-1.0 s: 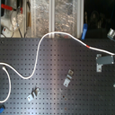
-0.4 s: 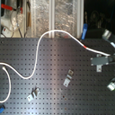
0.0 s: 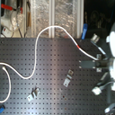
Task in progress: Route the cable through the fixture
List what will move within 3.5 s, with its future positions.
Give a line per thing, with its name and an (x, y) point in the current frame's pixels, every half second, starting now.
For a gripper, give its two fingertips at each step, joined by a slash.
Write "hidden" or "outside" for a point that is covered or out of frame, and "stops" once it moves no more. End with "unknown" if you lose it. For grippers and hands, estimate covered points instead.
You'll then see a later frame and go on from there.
white cable with red marker: (36, 50) (34, 49) (33, 48) (32, 47) (32, 47) (31, 46) stops
robot's right gripper: (101, 62)/(101, 61) (91, 65)/(91, 63) (90, 64)/(90, 63) (90, 63)/(91, 62) (88, 63)/(89, 62) (85, 63)/(85, 62) (84, 62)/(84, 61) (84, 62)/(84, 61)

